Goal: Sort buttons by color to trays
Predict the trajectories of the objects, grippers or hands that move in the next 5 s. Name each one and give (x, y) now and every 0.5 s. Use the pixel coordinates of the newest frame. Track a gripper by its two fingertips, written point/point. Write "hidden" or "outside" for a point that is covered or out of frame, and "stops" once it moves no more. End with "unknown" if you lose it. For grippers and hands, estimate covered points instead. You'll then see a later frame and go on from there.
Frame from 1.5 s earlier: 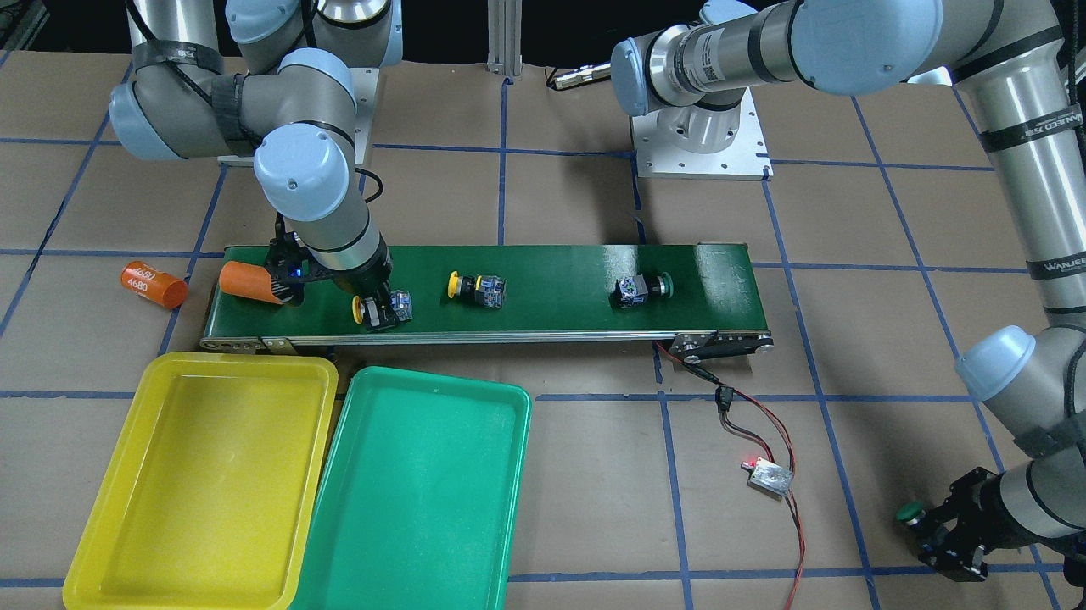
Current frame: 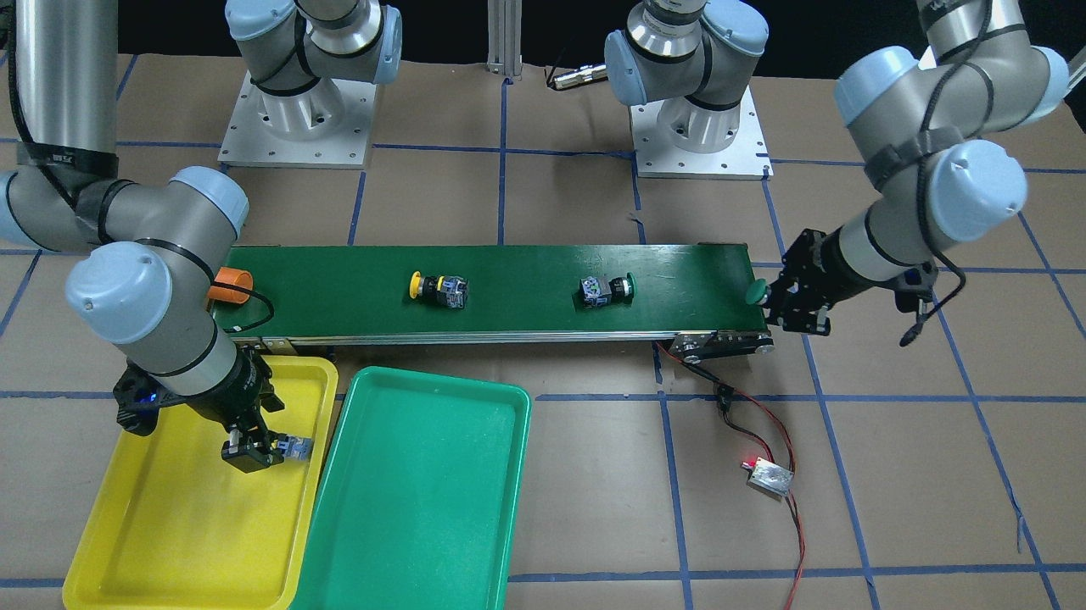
yellow push button: (438, 288) (425, 289) (413, 290) (402, 290) (391, 291) (379, 293) (363, 301) (347, 309) (300, 358) (247, 416) (212, 454)
green push button: (606, 290) (594, 291) (583, 291) (571, 291) (559, 291) (548, 291) (536, 291) (525, 291) (514, 291) (503, 291) (492, 291)
green push button: (776, 297) (735, 291) (695, 286) (677, 288) (666, 290) (655, 290) (643, 290) (631, 290) (620, 290) (609, 291) (599, 291)
plain orange cylinder: (224, 285) (209, 289) (195, 294) stops
robot's left gripper: (772, 295)/(773, 322) (703, 256)/(706, 283) (680, 265)/(684, 291) (683, 265)/(691, 305) (712, 264)/(728, 320) (807, 244)/(799, 304) (798, 245)/(745, 279) (764, 257)/(698, 265) (787, 250)/(713, 249) (798, 246)/(721, 242) (795, 238)/(719, 234)
robot's right gripper: (276, 455)/(278, 409) (302, 390)/(299, 331) (326, 302)/(323, 246) (366, 290)/(361, 234) (377, 299)/(371, 243) (379, 309)/(373, 253) (379, 309)/(375, 270) (364, 316)/(363, 296) (298, 364)/(296, 343) (229, 429)/(227, 408) (222, 460)/(217, 415)

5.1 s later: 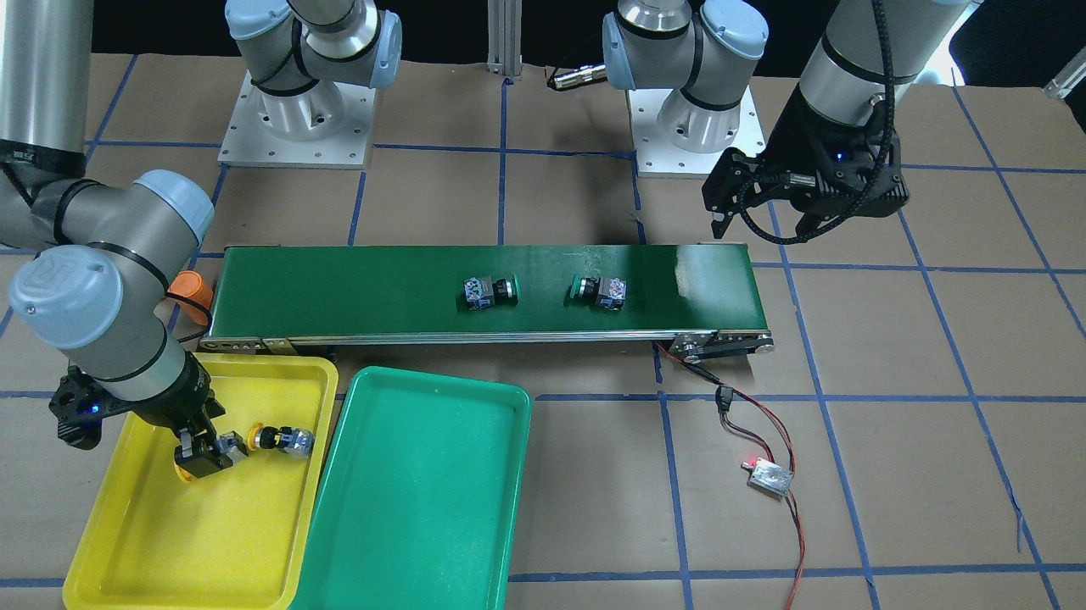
green push button: (490, 291) (479, 291) (467, 292) (454, 292) (441, 293) (429, 293) (416, 293) (405, 293) (397, 293) (389, 293) (393, 335)
green push button: (597, 291) (587, 292) (576, 293) (563, 293) (550, 293) (537, 293) (525, 293) (513, 293) (501, 293) (490, 293) (479, 293)
robot's left gripper: (794, 237)/(718, 233) (795, 227)/(718, 221) (801, 220)/(723, 212) (803, 216)/(725, 209) (801, 212)/(723, 205) (794, 220)/(717, 218) (777, 222)/(701, 218) stops
robot's right gripper: (222, 459)/(216, 406) (248, 381)/(235, 323) (313, 296)/(296, 241) (338, 289)/(316, 235) (354, 285)/(332, 233) (375, 293)/(356, 242) (380, 307)/(363, 257) (381, 316)/(363, 267) (382, 318)/(365, 272) (380, 306)/(371, 284) (371, 317)/(363, 294)

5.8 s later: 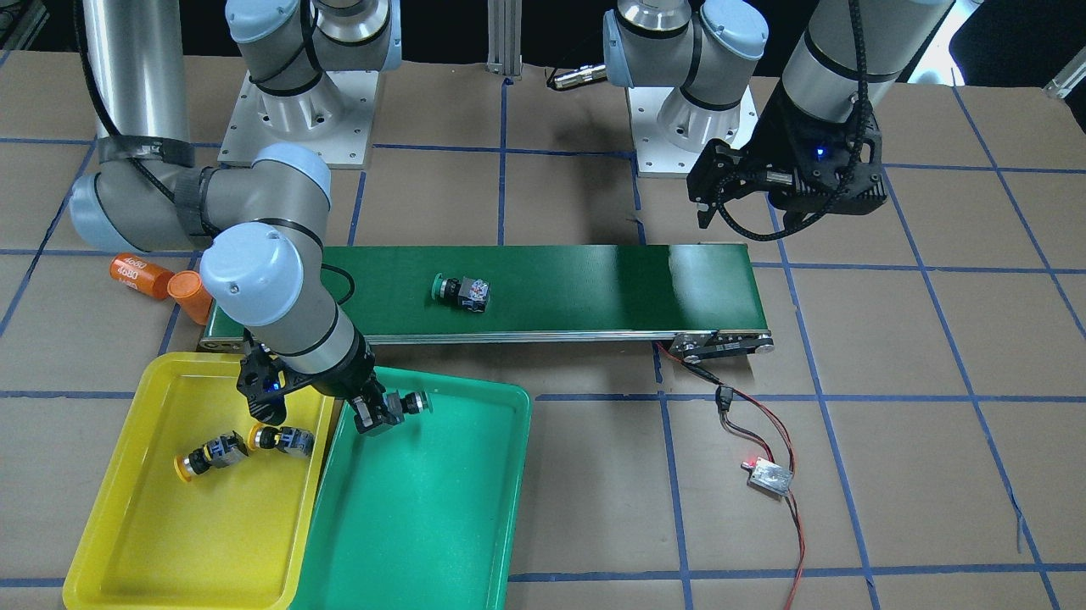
green push button: (401, 407) (413, 437) (417, 449) stops
green push button: (462, 293) (446, 293) (432, 293) (420, 293) (409, 292) (399, 291) (389, 290) (380, 302) (380, 328) (387, 361) (394, 393)
robot's right gripper: (392, 431)/(382, 398) (390, 410)/(372, 356) (383, 302)/(369, 248) (390, 291)/(381, 236) (393, 298)/(383, 243) (397, 301)/(386, 247) (395, 294)/(389, 267) (386, 311)/(380, 285) (382, 359)/(375, 333) (385, 414)/(377, 387) (384, 427)/(371, 380)

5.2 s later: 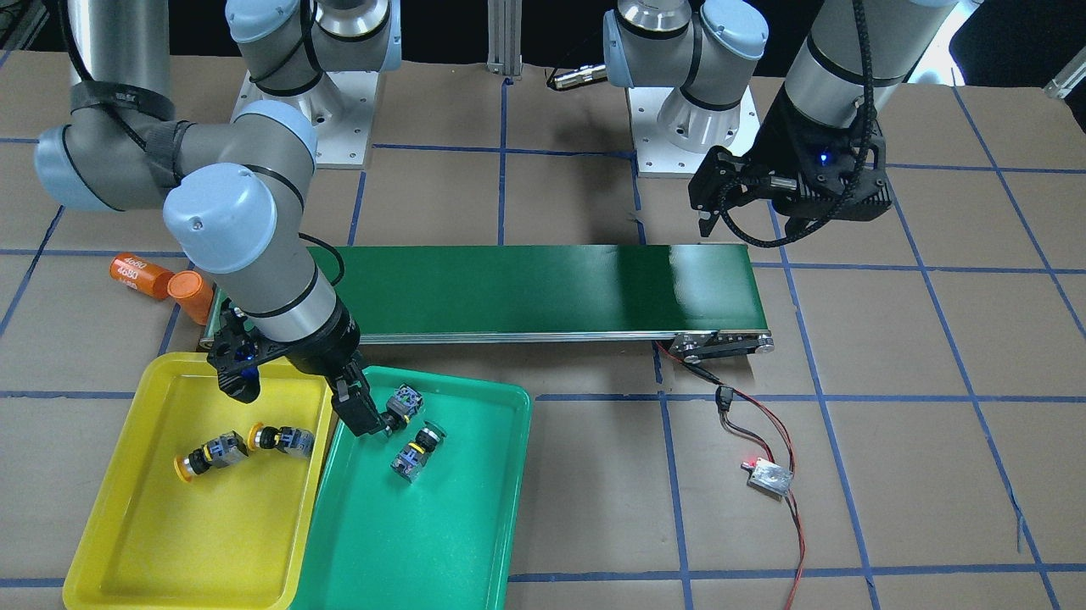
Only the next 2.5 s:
robot's right gripper: (377, 423)/(361, 367) (354, 329)/(309, 288) (305, 215)/(235, 193) (307, 198)/(231, 191) (304, 181)/(225, 176) (304, 176)/(225, 172)

